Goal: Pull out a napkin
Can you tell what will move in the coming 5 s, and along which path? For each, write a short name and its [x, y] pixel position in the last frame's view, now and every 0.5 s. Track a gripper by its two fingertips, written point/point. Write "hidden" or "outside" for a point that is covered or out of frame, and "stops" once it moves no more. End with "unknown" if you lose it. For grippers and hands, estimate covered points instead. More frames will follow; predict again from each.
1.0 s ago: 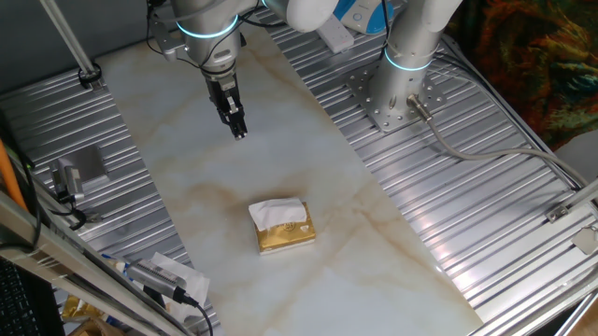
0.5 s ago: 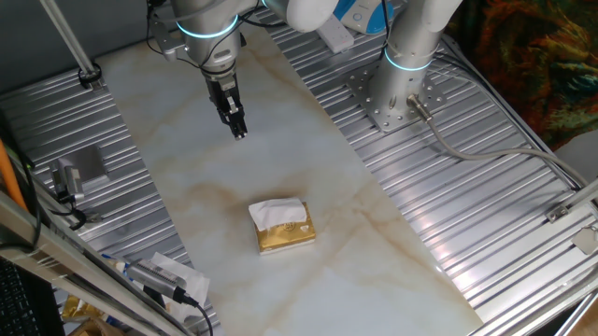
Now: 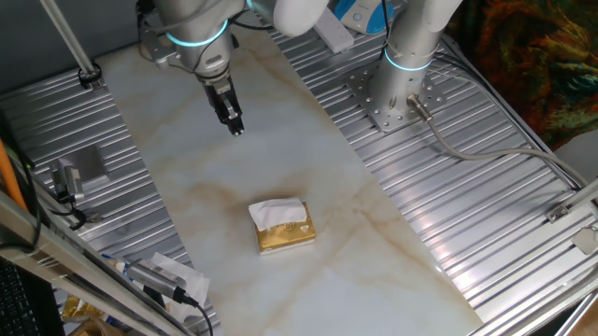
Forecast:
gripper: [236, 133]/[225, 113] [233, 127]/[230, 123] [234, 152]/[234, 152] [245, 182]/[244, 179] [250, 214]/[244, 199] [261, 218]/[247, 186] [267, 214]/[256, 190] [266, 218]/[259, 202] [266, 223]/[260, 209] [265, 218]/[263, 213] [266, 210]/[266, 210]

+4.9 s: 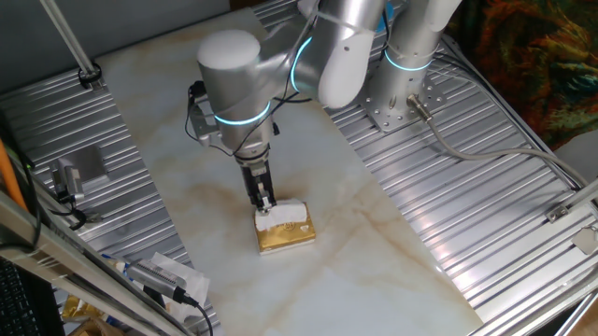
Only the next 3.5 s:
white paper napkin: [279, 216] [280, 197] [276, 161] [276, 157] [273, 145] [257, 124] [246, 118] [244, 126]
gold tissue pack: [284, 228] [280, 215] [273, 183] stops
gripper: [265, 213]/[265, 213] [269, 195]/[269, 195] [268, 158]/[268, 158] [262, 149]/[262, 149] [258, 139]/[258, 139] [251, 109]/[251, 109] [240, 108]/[240, 107] [239, 116]/[233, 108]

